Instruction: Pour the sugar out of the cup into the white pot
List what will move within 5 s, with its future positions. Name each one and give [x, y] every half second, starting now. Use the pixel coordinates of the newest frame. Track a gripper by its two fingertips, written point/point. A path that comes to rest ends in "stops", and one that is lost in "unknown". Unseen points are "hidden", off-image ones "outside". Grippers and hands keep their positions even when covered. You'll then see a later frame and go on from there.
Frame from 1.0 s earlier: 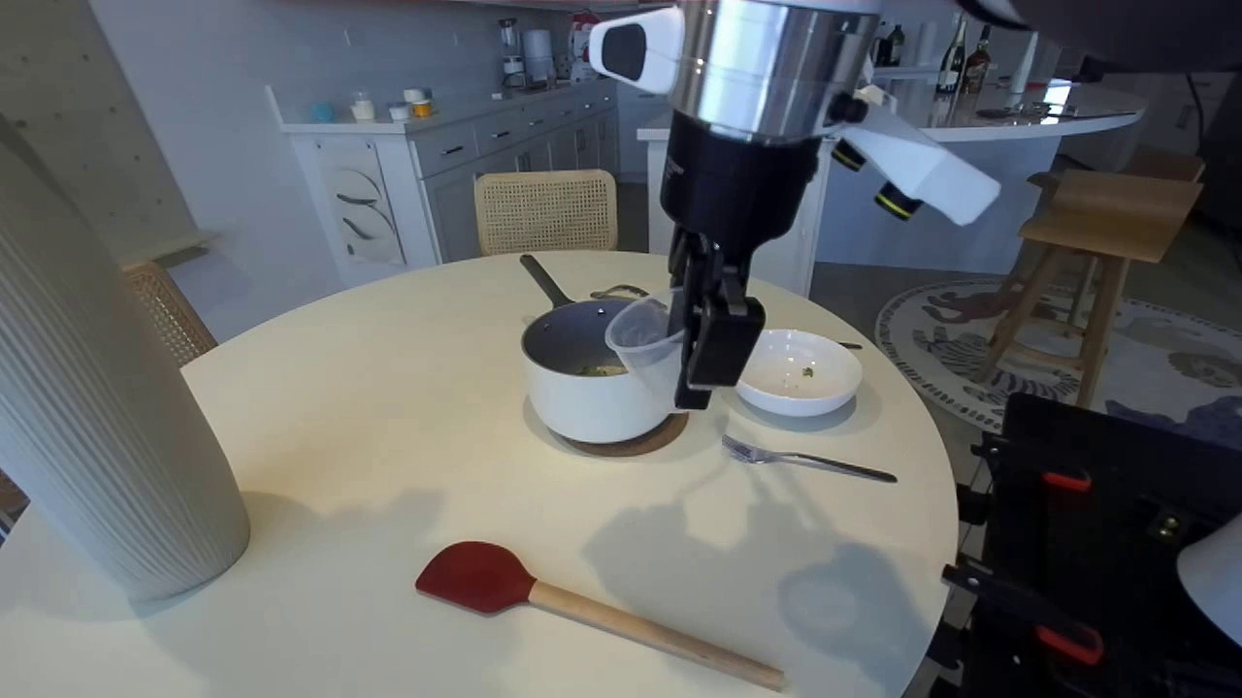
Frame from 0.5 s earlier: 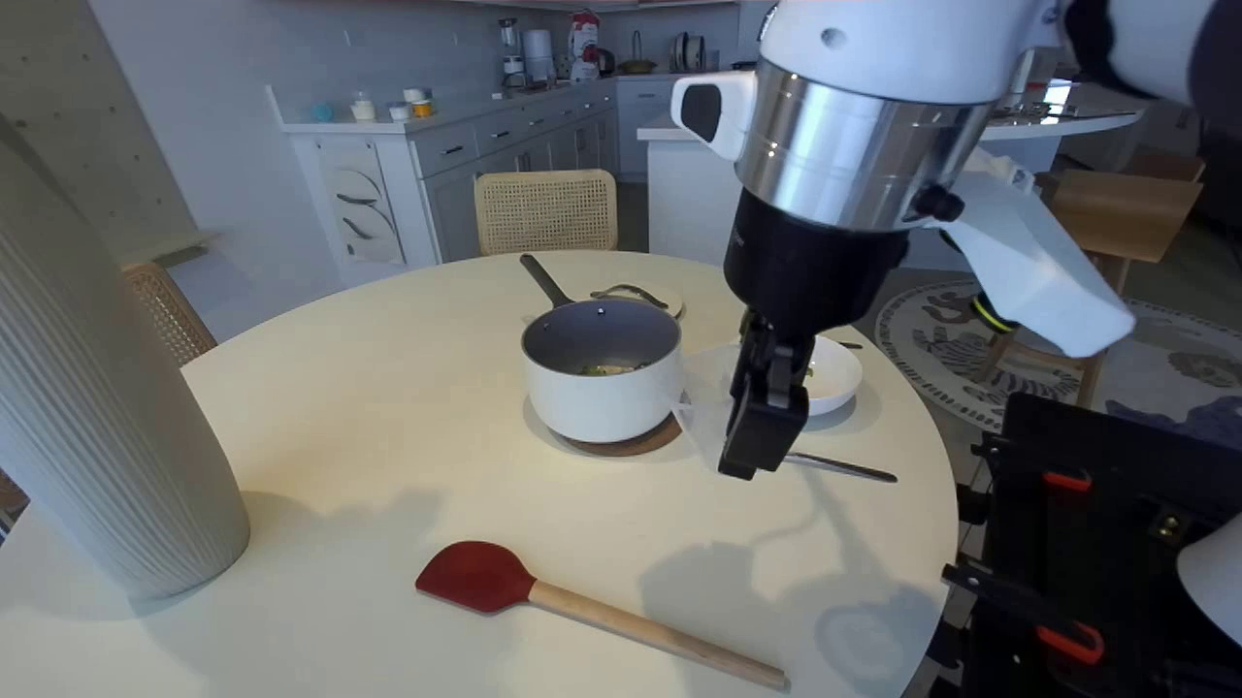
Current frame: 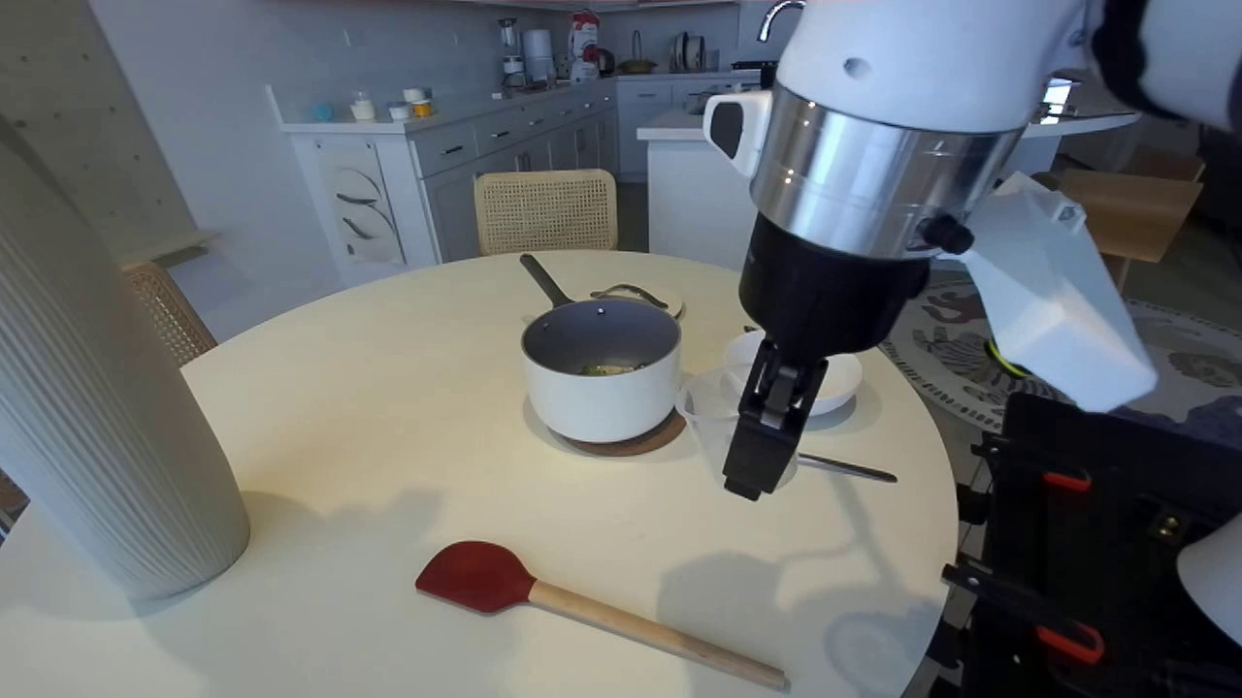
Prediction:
clear plastic cup: [734, 430] [759, 426] [779, 424] [777, 421] [767, 421] [716, 433] [639, 453] [564, 447] [557, 448] [566, 466] [567, 468]
gripper: [761, 420]/[740, 486] [786, 415]/[757, 477] [807, 415]/[780, 478] [804, 415]/[777, 478] [791, 415]/[761, 477] [745, 402]/[705, 453] [644, 435]/[602, 475] [563, 454]/[516, 493] [560, 449]/[514, 490] [575, 466]/[531, 506] [582, 469]/[538, 508]

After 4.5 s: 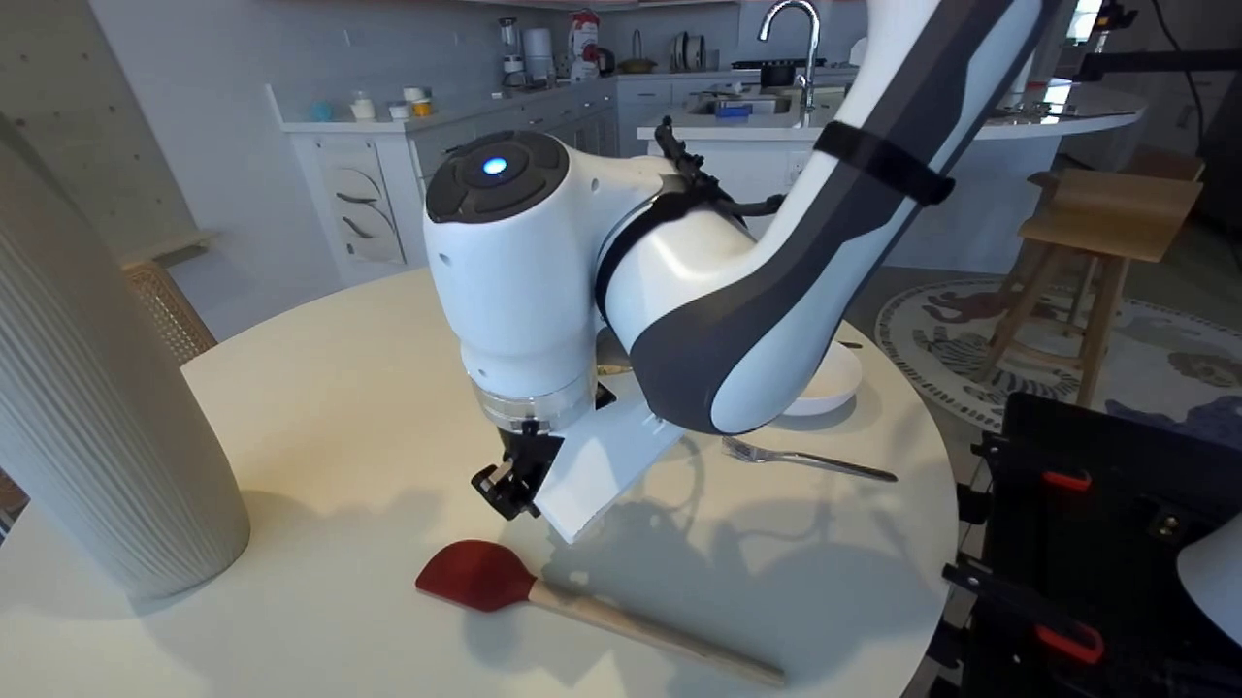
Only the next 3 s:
gripper: [576, 467]/[532, 507] [582, 469]/[538, 507] [589, 479]/[546, 517] [594, 476]/[540, 524] [592, 472]/[528, 527] [573, 451]/[502, 506] [594, 398]/[520, 459]

